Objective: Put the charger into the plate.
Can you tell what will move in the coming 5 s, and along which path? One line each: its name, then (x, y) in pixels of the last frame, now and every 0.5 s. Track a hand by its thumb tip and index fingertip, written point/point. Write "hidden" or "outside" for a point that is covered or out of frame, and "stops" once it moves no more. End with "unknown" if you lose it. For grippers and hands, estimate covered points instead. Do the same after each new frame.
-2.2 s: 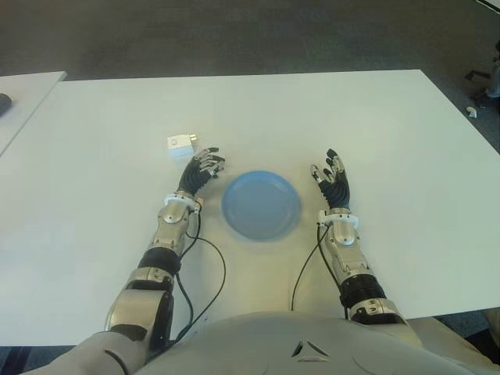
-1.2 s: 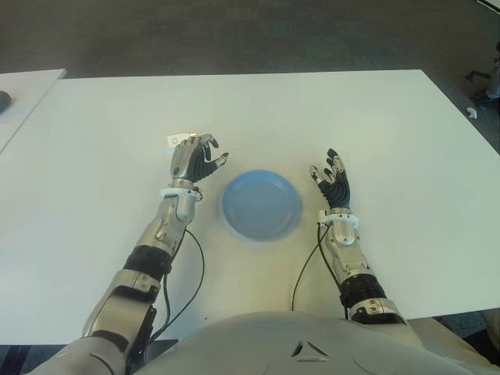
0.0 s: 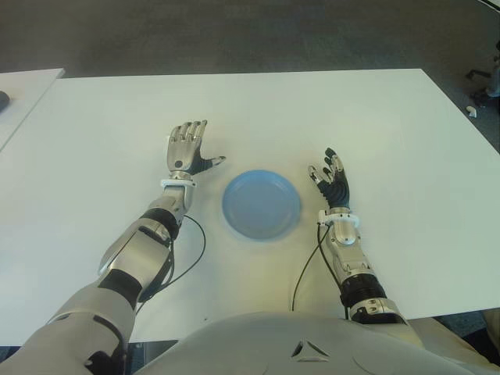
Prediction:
white charger: (181, 145) hidden hidden hidden hidden hidden hidden (180, 149) (182, 152) (184, 155) (184, 159)
left robot hand: (225, 158)/(205, 121) (220, 162)/(202, 129) (219, 162)/(199, 129) (218, 161)/(197, 131) (218, 160)/(196, 132) (217, 159)/(196, 131) (215, 162)/(196, 133) (213, 167)/(196, 138) (211, 169)/(199, 142) (208, 170)/(201, 144) (206, 173)/(202, 148)

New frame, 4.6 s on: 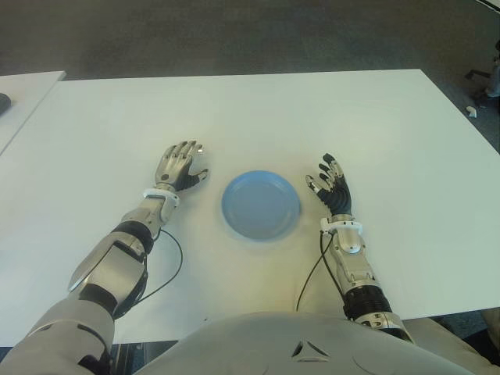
white charger: (184, 156) (184, 159) (184, 164) (182, 167) stops
left robot hand: (208, 170)/(202, 145) (205, 174)/(202, 149) (205, 188)/(202, 159) (204, 196)/(200, 166) (203, 198)/(199, 168) (204, 197)/(199, 167) (206, 195)/(200, 165) (208, 189)/(199, 159) (210, 183)/(198, 154) (209, 180)/(197, 151) (207, 178)/(195, 149)

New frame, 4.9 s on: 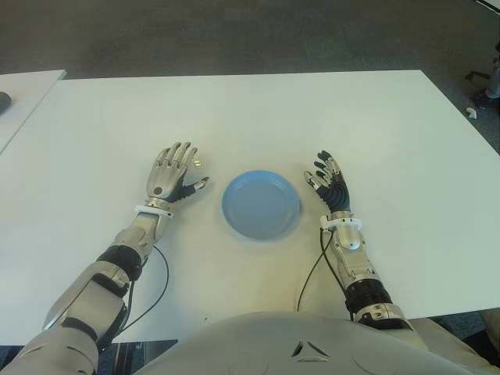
left robot hand: (209, 178)/(196, 148) (203, 179)/(189, 149) (197, 179)/(182, 150) (193, 180)/(178, 151) (195, 179)/(180, 151) (198, 178)/(185, 150) (201, 177)/(189, 153) (203, 178)/(189, 154) stops

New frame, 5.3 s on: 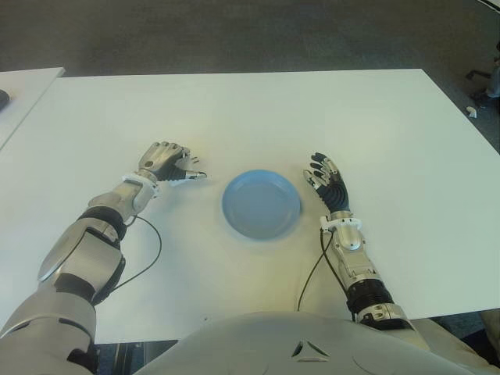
white charger: (180, 167) (191, 150) (209, 145) (233, 153) (249, 162) (258, 169) (263, 174) (265, 174) (259, 184) stops
left robot hand: (206, 175)/(189, 155) (215, 162)/(197, 138) (230, 160)/(214, 132) (252, 171)/(240, 140) (267, 182)/(258, 149) (274, 190)/(268, 157) (278, 196)/(275, 162) (276, 195)/(283, 147) (275, 193)/(284, 143) (262, 178)/(265, 131) (246, 159)/(241, 116)

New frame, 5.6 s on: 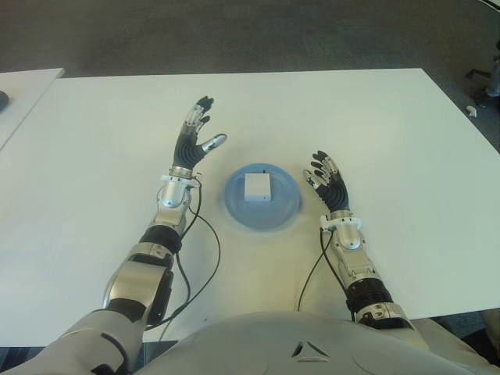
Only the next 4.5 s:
left robot hand: (227, 137)/(212, 99) (214, 147)/(200, 118) (205, 155)/(192, 130) (204, 157)/(189, 132) (202, 159)/(186, 133) (199, 162)/(184, 139) (196, 165)/(184, 148) (195, 169)/(183, 152) (195, 172)/(183, 155) (195, 174)/(183, 156)

